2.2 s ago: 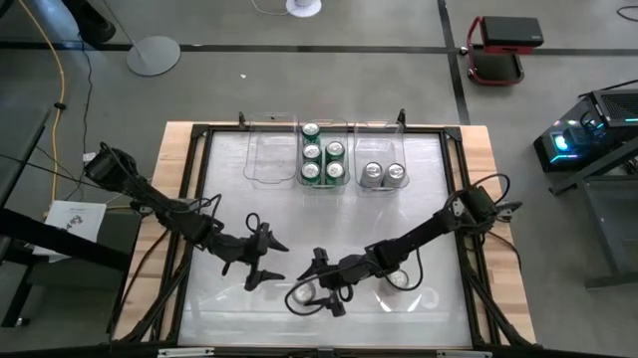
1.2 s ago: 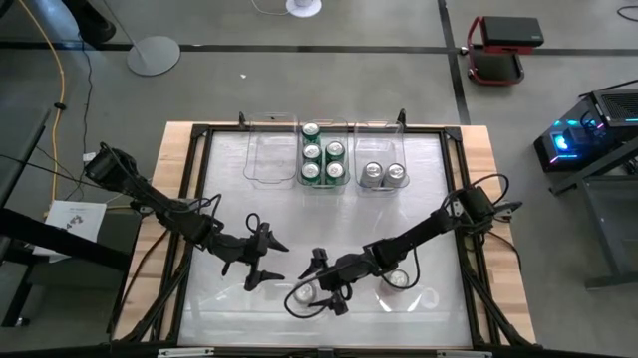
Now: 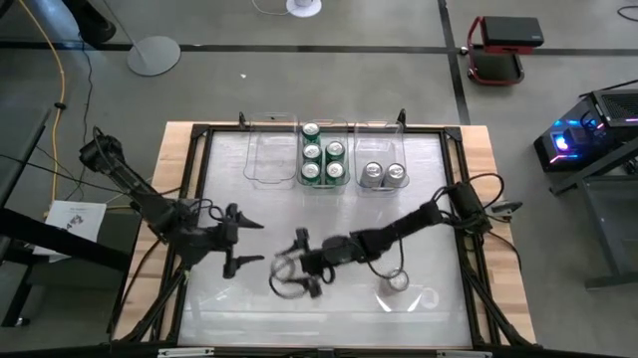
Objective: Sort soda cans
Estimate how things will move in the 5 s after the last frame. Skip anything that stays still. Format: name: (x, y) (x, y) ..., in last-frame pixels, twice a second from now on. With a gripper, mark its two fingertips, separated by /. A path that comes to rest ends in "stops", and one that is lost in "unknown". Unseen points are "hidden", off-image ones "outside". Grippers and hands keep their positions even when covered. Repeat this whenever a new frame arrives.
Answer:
pink soda can: (285, 268) (278, 221) (279, 228) (280, 230) stops
robot's left gripper: (264, 228)/(264, 256) (248, 214)/(253, 240) (248, 218)/(253, 243) (249, 223)/(252, 248) (251, 227)/(255, 253) (253, 230)/(257, 255) (259, 233)/(261, 254) (270, 230)/(270, 243) (272, 240)/(271, 253) (262, 241)/(260, 255) (277, 226)/(274, 245)
robot's right gripper: (280, 280)/(276, 259) (271, 230)/(272, 211) (275, 238)/(273, 218) (274, 231)/(272, 211) (273, 236)/(271, 214) (273, 234)/(271, 211) (290, 281)/(288, 257) (292, 260)/(292, 252) (290, 245)/(291, 240) (292, 245)/(293, 240) (299, 258)/(300, 253)

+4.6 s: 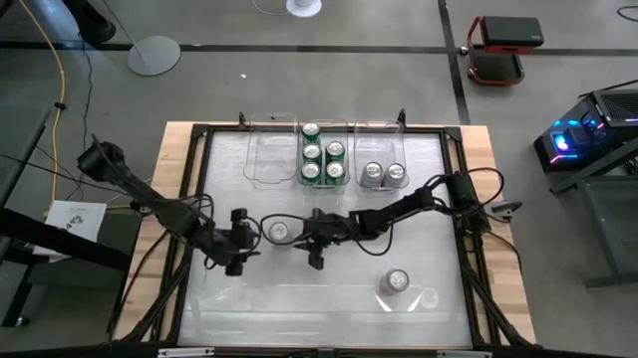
pink soda can: (281, 235) (281, 235) (281, 235) (281, 235) (282, 234) (279, 207) (268, 173) (260, 165) (259, 169) stops
robot's left gripper: (261, 238)/(260, 252) (281, 224)/(277, 244) (288, 221)/(281, 244) (289, 227)/(283, 246) (290, 225)/(286, 244) (282, 206)/(282, 227) (265, 145)/(269, 165) (261, 149)/(266, 166) (259, 158)/(264, 174) (260, 160)/(265, 177) (260, 150)/(265, 169)
robot's right gripper: (293, 246)/(294, 241) (299, 260)/(300, 255) (300, 263)/(300, 258) (300, 263)/(300, 258) (300, 264)/(301, 259) (311, 260)/(313, 255) (325, 255)/(327, 249) (337, 253)/(339, 247) (338, 252)/(340, 246) stops

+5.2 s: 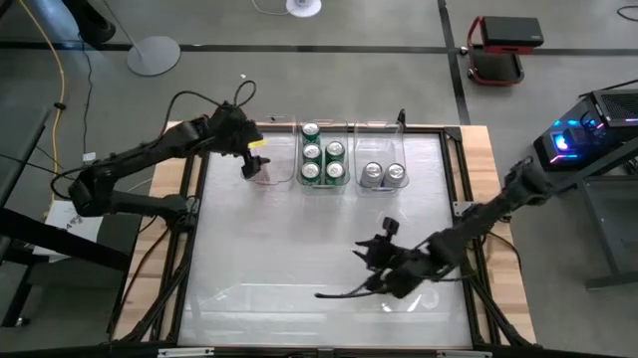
pink soda can: hidden (395, 282) (395, 282) hidden hidden hidden hidden (279, 168) stops
robot's left gripper: (262, 140)/(269, 160) (268, 153)/(276, 175) (268, 166)/(275, 189) (268, 169)/(275, 191) (271, 168)/(277, 190) (263, 163)/(271, 188) (255, 165)/(264, 189) (240, 157)/(254, 177) stops
robot's right gripper: (352, 249)/(354, 243) (369, 261)/(370, 249) (396, 272)/(403, 251) (396, 297)/(399, 272) (392, 298)/(394, 273) (358, 284)/(361, 265) (297, 194)/(300, 174) (282, 170)/(284, 153) (280, 175)/(282, 159) stops

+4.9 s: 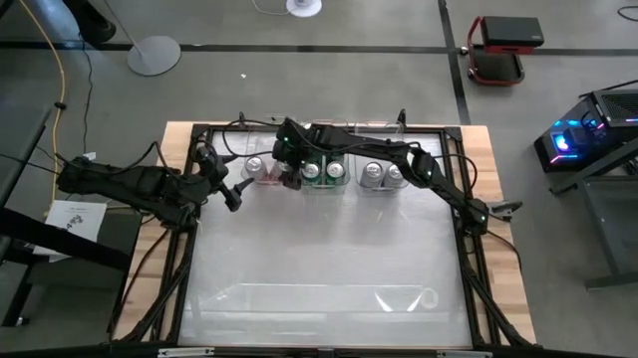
robot's left gripper: (238, 156)/(252, 176) (237, 154)/(252, 175) (237, 154)/(252, 175) (236, 157)/(250, 178) (223, 160)/(234, 180) (229, 167)/(239, 187) (230, 162)/(240, 184) (231, 160)/(240, 182) (226, 166)/(234, 185) (236, 182)/(236, 204) (249, 199)/(244, 222)
robot's right gripper: (279, 179)/(281, 164) (280, 181)/(282, 164) (279, 179)/(281, 161) (289, 166)/(289, 144) (329, 178)/(327, 156) (375, 178)/(380, 151) (403, 197)/(404, 176) (408, 218)/(403, 199) (401, 211)/(401, 207) stops

